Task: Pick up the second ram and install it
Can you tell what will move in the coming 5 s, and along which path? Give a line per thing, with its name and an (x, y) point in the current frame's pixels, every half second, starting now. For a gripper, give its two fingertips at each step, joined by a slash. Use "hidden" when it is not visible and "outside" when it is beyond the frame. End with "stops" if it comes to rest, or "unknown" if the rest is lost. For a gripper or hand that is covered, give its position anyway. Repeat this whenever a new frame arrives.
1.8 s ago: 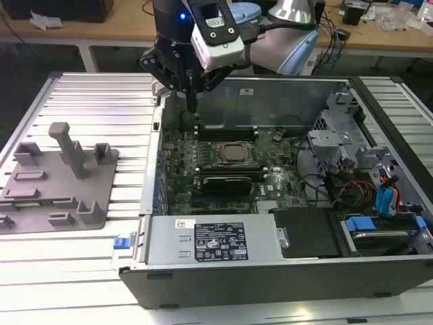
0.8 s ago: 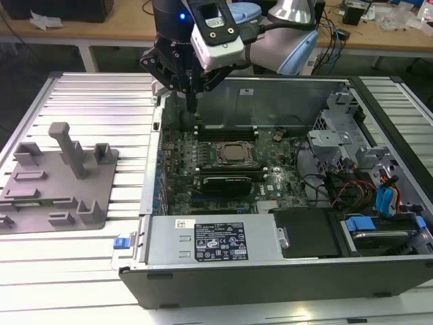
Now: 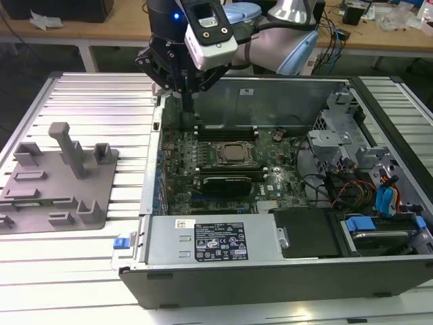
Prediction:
gripper: (186, 123)/(186, 123) (181, 123)/(181, 123) (177, 123)/(177, 123) (169, 123)/(169, 123) (162, 124)/(162, 124) (157, 124)/(157, 124) (152, 124)/(152, 124) (147, 124)/(147, 124) (140, 124)/(140, 124) (133, 124)/(133, 124) (120, 124)/(120, 124)

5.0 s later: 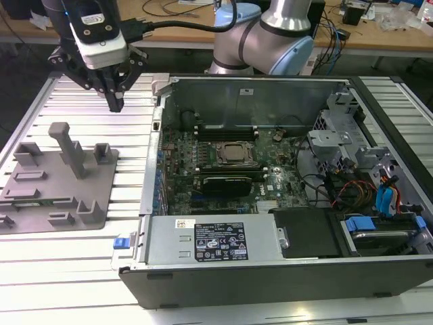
gripper: (120, 124)/(120, 124) (111, 124)/(111, 124) (100, 124)/(100, 124) (89, 124)/(89, 124) (81, 124)/(81, 124) (73, 125)/(73, 125) (64, 125)/(64, 125) (56, 125)/(56, 125) (45, 125)/(45, 125) (36, 125)/(36, 125) (24, 125)/(24, 125)

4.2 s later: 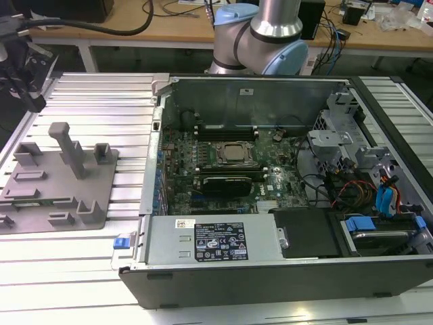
gripper: (41, 125)/(41, 125) (32, 125)/(32, 125) (18, 126)/(18, 126) (10, 128)/(10, 128) (8, 134)/(8, 134) (7, 143)/(7, 143) (7, 152)/(7, 152) (8, 160)/(8, 160) (7, 165)/(7, 165) stops

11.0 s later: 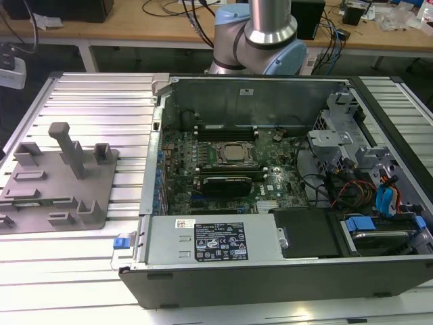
gripper: (1, 172)/(1, 172) (3, 174)/(3, 174) (6, 177)/(6, 177) (7, 178)/(7, 178) (9, 181)/(9, 181) (10, 182)/(10, 182) (11, 183)/(11, 183) (13, 185)/(13, 185) (15, 188)/(15, 188) (16, 192)/(16, 192) (17, 195)/(17, 195)

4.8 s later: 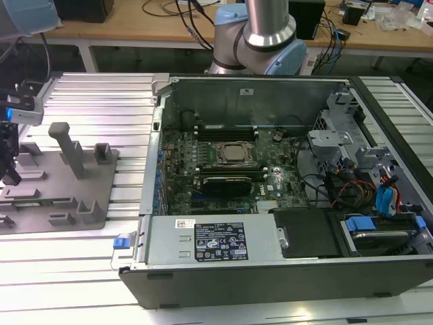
gripper: (17, 194)/(17, 194) (18, 196)/(18, 196) (22, 198)/(22, 198) (23, 200)/(23, 200) (25, 203)/(25, 203) (26, 205)/(26, 205) (28, 207)/(28, 207) (28, 208)/(28, 208) (29, 204)/(27, 211) (30, 204)/(26, 215) (31, 206)/(28, 218)

